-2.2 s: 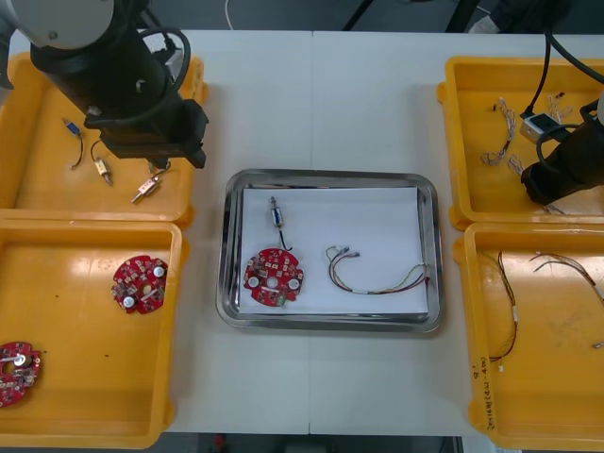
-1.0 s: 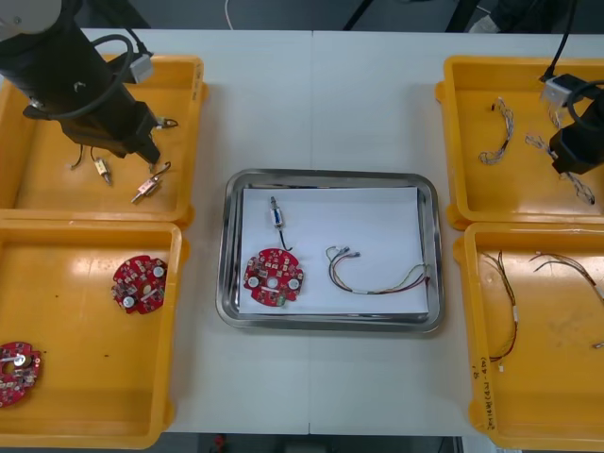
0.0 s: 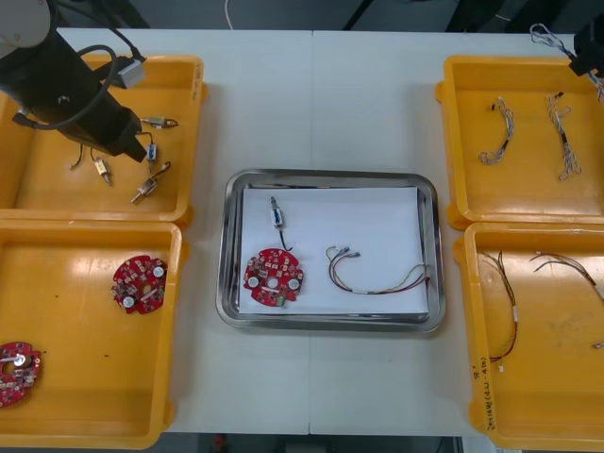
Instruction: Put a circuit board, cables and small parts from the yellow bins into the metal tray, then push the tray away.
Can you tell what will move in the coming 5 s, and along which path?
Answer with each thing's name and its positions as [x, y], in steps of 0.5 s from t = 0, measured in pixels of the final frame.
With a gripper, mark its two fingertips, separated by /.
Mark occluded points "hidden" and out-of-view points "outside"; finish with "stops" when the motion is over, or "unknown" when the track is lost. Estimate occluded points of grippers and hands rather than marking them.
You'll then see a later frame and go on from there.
grey bundled cable: [571, 59] [502, 70] [435, 126] [394, 173] [383, 204] [365, 209] [368, 210] [366, 216] [364, 221] stops
small silver solenoid: [149, 185] [149, 185] [149, 185] [149, 185] [149, 185] [149, 185] [149, 186] [148, 184] [145, 181] [141, 173] [141, 172]
robot's left gripper: [144, 160]/[121, 151] [143, 166]/[120, 158] [146, 166]/[123, 157] [151, 175]/[128, 165] [160, 185]/[139, 174] [164, 196]/[143, 185] [158, 193]/[151, 189] [158, 192]/[152, 189] [152, 186]/[145, 183] [150, 177]/[143, 174] [146, 178]/[139, 176]
robot's right gripper: [575, 73]/[576, 73] [506, 78]/[506, 77] [439, 133]/[439, 132] [401, 176]/[401, 175] [387, 207]/[387, 206] [367, 211]/[367, 211] [369, 212]/[369, 212] [368, 214]/[368, 213] [365, 229]/[371, 203] [362, 233]/[369, 207] [385, 209]/[392, 179]

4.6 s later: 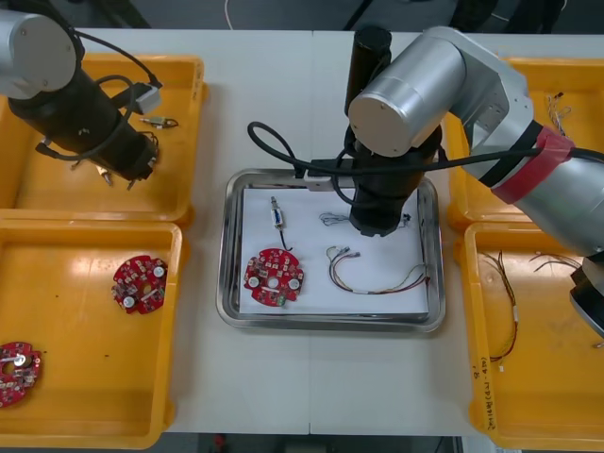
small silver solenoid: [141, 171] [141, 172] [154, 150] [209, 154] [257, 167] [283, 188] [289, 201] [289, 206] [292, 209] stops
robot's left gripper: [149, 177]/[142, 174] [147, 177]/[139, 175] [160, 155]/[152, 152] [218, 149]/[209, 147] [265, 172]/[256, 169] [296, 195]/[287, 193] [302, 208]/[294, 206] [297, 212]/[289, 211] [311, 212]/[283, 206] [311, 212]/[283, 206] [297, 191]/[266, 188]
robot's right gripper: [365, 233]/[371, 207] [386, 200]/[395, 170] [451, 185]/[473, 157] [538, 159]/[571, 147] outside outside outside outside stops

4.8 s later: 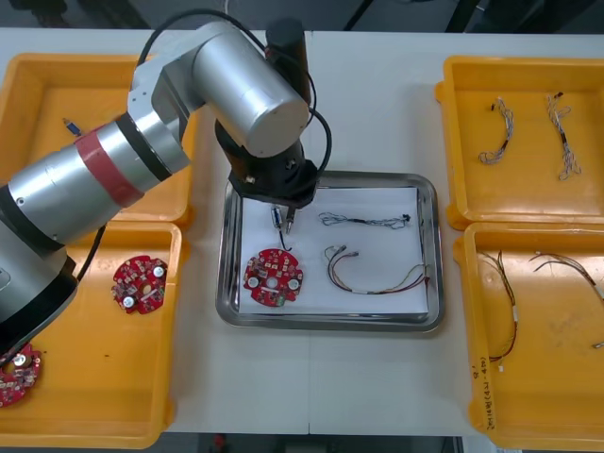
robot's left gripper: [300, 205]/[271, 200] [273, 176]/[240, 174] [219, 144]/[185, 142] [170, 126]/[135, 126] [129, 144]/[94, 147] [98, 175]/[62, 178] [67, 209]/[29, 209] [49, 239]/[11, 241] [43, 248]/[4, 251] stops
robot's right gripper: outside outside outside [501, 213]/[528, 191] [416, 240]/[434, 210] [364, 267]/[372, 233] [352, 286]/[357, 252] [346, 311]/[348, 277] [351, 327]/[351, 294] [334, 349]/[335, 315] [330, 355]/[330, 321]

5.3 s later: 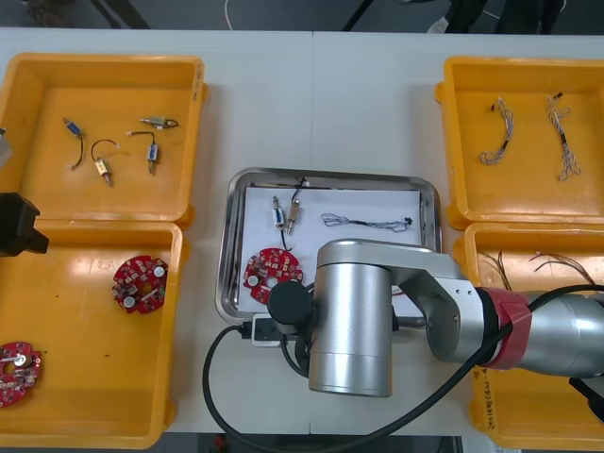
grey bundled cable: [366, 223] [366, 224] [366, 225] [364, 223] [351, 207] [346, 188] [348, 169] [350, 145] [357, 122] [354, 106] [346, 97]
small silver solenoid: [294, 210] [294, 210] [294, 211] [293, 210] [280, 199] [276, 183] [279, 161] [282, 137] [290, 114] [290, 97] [284, 88]
metal tray: [331, 250] [331, 250] [331, 251] [328, 249] [319, 236] [315, 217] [316, 196] [317, 168] [324, 144] [323, 125] [319, 111]
round red circuit board: [274, 277] [274, 277] [274, 277] [271, 276] [263, 265] [260, 247] [261, 224] [264, 196] [270, 167] [268, 146] [264, 133]
multicoloured cable: [374, 277] [374, 277] [374, 278] [372, 277] [361, 259] [357, 239] [357, 217] [358, 189] [365, 166] [363, 146] [359, 130]
small blue solenoid: [279, 220] [280, 220] [280, 221] [278, 219] [267, 210] [264, 194] [266, 173] [269, 148] [277, 123] [276, 106] [271, 96]
robot's right gripper: [326, 354]/[326, 321] [326, 348]/[327, 316] [326, 335]/[327, 322] [324, 331]/[325, 320] [314, 313]/[314, 304] [323, 298]/[323, 289] [319, 271]/[319, 262] [318, 237]/[318, 229] [320, 210]/[321, 202] [320, 183]/[320, 176] [317, 166]/[317, 158]

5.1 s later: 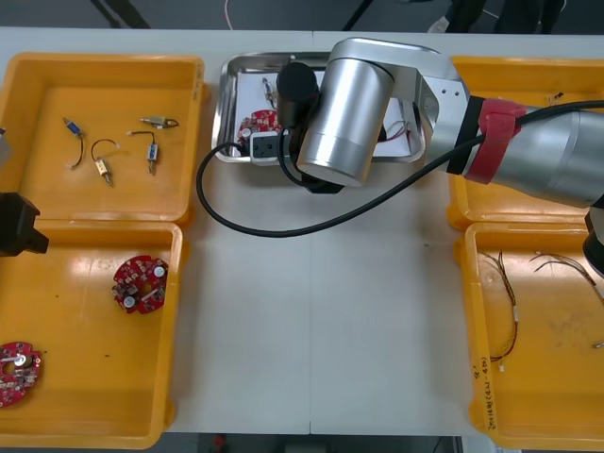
grey bundled cable: [344, 95] [349, 80] [354, 73] stops
small silver solenoid: [282, 86] [287, 73] [290, 66] stops
metal tray: [318, 109] [324, 96] [327, 89] stops
round red circuit board: [263, 130] [271, 120] [274, 113] [276, 114] stops
multicoloured cable: [358, 126] [363, 113] [366, 107] [368, 107] [371, 107] [368, 110] stops
small blue solenoid: [270, 94] [274, 84] [277, 76] [279, 75] stops
robot's right gripper: [316, 164]/[316, 157] [323, 151]/[323, 144] [324, 144]/[324, 137] [328, 147]/[328, 140] [331, 146]/[331, 140] [329, 150]/[329, 138] [338, 164]/[339, 135] [334, 163]/[336, 131] [357, 178]/[368, 144] [368, 160]/[394, 137] [497, 147]/[531, 137]

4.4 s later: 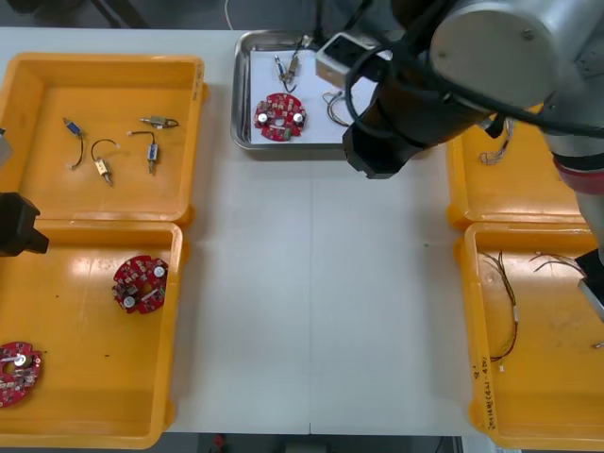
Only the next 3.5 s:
robot's right gripper: [356, 164]/[380, 138] [464, 148]/[497, 136] [597, 157]/outside outside outside outside stops

